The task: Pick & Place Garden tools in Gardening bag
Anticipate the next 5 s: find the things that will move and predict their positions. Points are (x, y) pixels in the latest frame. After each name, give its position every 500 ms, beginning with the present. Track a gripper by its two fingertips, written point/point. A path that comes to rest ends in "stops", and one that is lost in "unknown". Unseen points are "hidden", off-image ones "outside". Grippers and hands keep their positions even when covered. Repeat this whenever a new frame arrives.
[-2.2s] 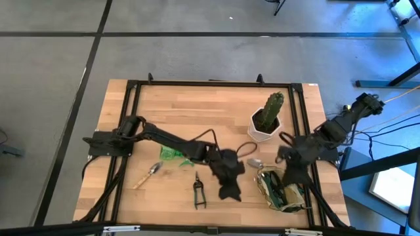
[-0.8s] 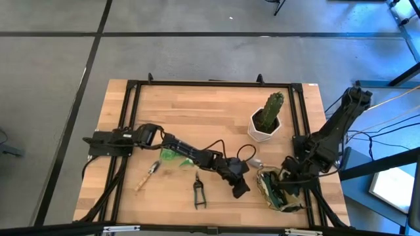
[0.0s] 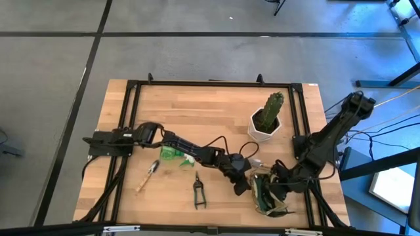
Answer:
robot's left gripper: (250, 189)/(250, 189) (244, 190)/(244, 190) (240, 188)/(240, 188) (226, 172)/(226, 172) (219, 160)/(219, 160) (230, 147)/(230, 147) (235, 125)/(235, 125) (238, 120)/(238, 120) stops
robot's right gripper: (272, 195)/(272, 195) (271, 199)/(271, 199) (279, 199)/(279, 199) (284, 187)/(284, 187) (283, 172)/(286, 165) (269, 169)/(272, 162) (271, 163)/(274, 157) (277, 167)/(279, 161) (272, 169)/(273, 162) (269, 169)/(269, 162) (267, 171)/(268, 164)

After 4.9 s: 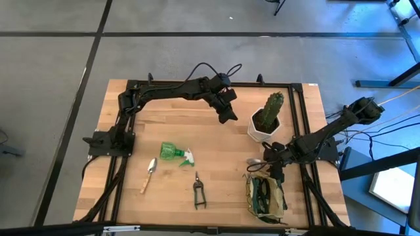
wide wooden-handled trowel: (264, 166) (264, 165) (265, 162) (266, 156) (264, 154) (267, 156) (269, 156) (268, 154) (267, 149) (273, 152) (275, 155)
robot's left gripper: (237, 119)/(237, 120) (237, 118)/(237, 119) (237, 118)/(237, 118) (237, 119)/(237, 119) (234, 119)/(234, 119) (237, 108)/(237, 108) (236, 120)/(233, 124) (244, 128)/(237, 136) (244, 131)/(243, 138) (244, 140)/(245, 145) (251, 128)/(253, 131)
robot's right gripper: (267, 171)/(267, 164) (267, 168)/(268, 165) (267, 165)/(268, 163) (269, 158)/(270, 156) (267, 158)/(267, 157) (269, 162)/(268, 161) (271, 163)/(269, 162) (269, 161)/(268, 159) (268, 157)/(267, 155) (273, 161)/(272, 159) (276, 162)/(275, 160)

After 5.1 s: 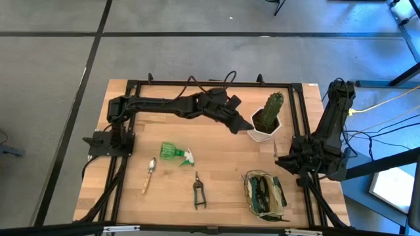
wide wooden-handled trowel: (276, 155) (276, 156) (276, 162) (279, 168) (276, 170) (271, 171) (266, 171) (265, 168) (264, 166) (259, 160) (247, 157)
robot's left gripper: (252, 126)/(254, 129) (262, 131)/(263, 131) (263, 147)/(263, 150) (267, 137)/(265, 144) (260, 158)/(257, 164) (261, 154)/(258, 160) (261, 157)/(258, 162) (261, 158)/(258, 163) (256, 163)/(256, 163) (248, 145)/(248, 145) (237, 150)/(237, 150)
robot's right gripper: (275, 161)/(275, 159) (276, 162)/(275, 160) (276, 168)/(276, 166) (280, 177)/(279, 175) (281, 182)/(280, 180) (274, 181)/(273, 180) (269, 179)/(268, 177) (268, 176)/(267, 174) (267, 175)/(266, 173) (272, 168)/(267, 163) (287, 190)/(283, 188)

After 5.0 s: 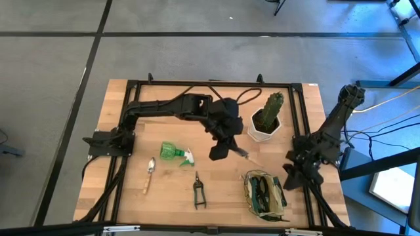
canvas gardening bag: (264, 195) (264, 195) (264, 195) (264, 195) (264, 196) (262, 197) (259, 200) (254, 203) stops
wide wooden-handled trowel: (247, 157) (245, 152) (244, 147) (242, 144) (241, 142) (241, 142) (237, 143) (225, 146) (216, 151) (223, 156) (227, 163)
robot's left gripper: (237, 150)/(237, 150) (233, 152)/(233, 152) (234, 143)/(234, 143) (231, 140)/(231, 140) (231, 137)/(231, 137) (231, 136)/(231, 136) (231, 136)/(231, 136) (216, 139)/(216, 139) (207, 142)/(207, 143) (213, 151)/(213, 151) (219, 159)/(219, 159)
robot's right gripper: (287, 190)/(283, 188) (292, 188)/(292, 188) (278, 179)/(278, 179) (272, 179)/(272, 179) (265, 175)/(265, 175) (260, 174)/(260, 174) (252, 179)/(252, 179) (236, 183)/(236, 183) (236, 175)/(236, 175) (261, 168)/(261, 168) (267, 185)/(267, 180)

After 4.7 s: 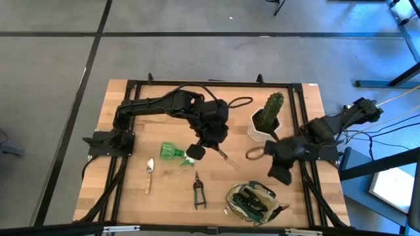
wide wooden-handled trowel: (227, 159) (227, 167) (225, 172) (228, 167) (226, 173) (230, 172) (234, 167) stops
robot's left gripper: (217, 151)/(217, 151) (220, 160)/(220, 160) (220, 168)/(220, 169) (222, 160)/(222, 160) (222, 171)/(222, 171) (224, 165)/(224, 165) (227, 162)/(227, 162) (227, 166)/(227, 166) (227, 164)/(227, 164) (226, 162)/(226, 162) (226, 159)/(226, 159)
robot's right gripper: (267, 175)/(267, 175) (261, 191)/(263, 183) (249, 195)/(252, 189) (246, 193)/(247, 190) (244, 186)/(247, 181) (249, 193)/(252, 187) (254, 193)/(257, 187) (254, 191)/(257, 185) (251, 192)/(252, 185) (251, 186)/(253, 179) (250, 187)/(251, 179)

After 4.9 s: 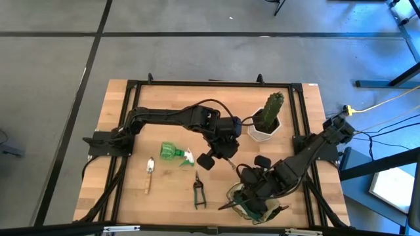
wide wooden-handled trowel: (234, 167) (233, 166) (233, 166) (232, 167) (232, 173) (233, 179) stops
robot's left gripper: (227, 160)/(227, 160) (226, 160)/(226, 160) (226, 159)/(226, 159) (226, 162)/(226, 162) (226, 166)/(226, 166) (228, 172)/(228, 172) (230, 166)/(230, 166) (228, 175)/(228, 175) (230, 173)/(230, 173) (228, 172)/(228, 172) (227, 177)/(227, 177)
robot's right gripper: (249, 187)/(250, 180) (247, 187)/(249, 179) (246, 187)/(248, 179) (249, 186)/(250, 186) (250, 192)/(250, 192) (249, 194)/(249, 194) (249, 195)/(249, 195) (250, 196)/(250, 196) (247, 193)/(247, 193) (247, 191)/(247, 191) (243, 185)/(243, 185)

